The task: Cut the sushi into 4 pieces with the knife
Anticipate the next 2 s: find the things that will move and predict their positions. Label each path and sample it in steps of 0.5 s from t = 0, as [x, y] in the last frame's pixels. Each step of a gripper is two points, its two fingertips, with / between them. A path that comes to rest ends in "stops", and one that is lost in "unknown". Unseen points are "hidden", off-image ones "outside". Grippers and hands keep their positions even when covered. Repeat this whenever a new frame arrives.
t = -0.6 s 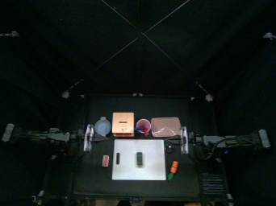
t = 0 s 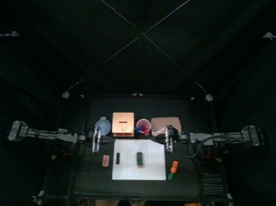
right gripper: [151, 138]/[151, 140] [144, 133]/[142, 143] [143, 129]/[141, 139] [142, 129]/[141, 138] [142, 129]/[141, 136]

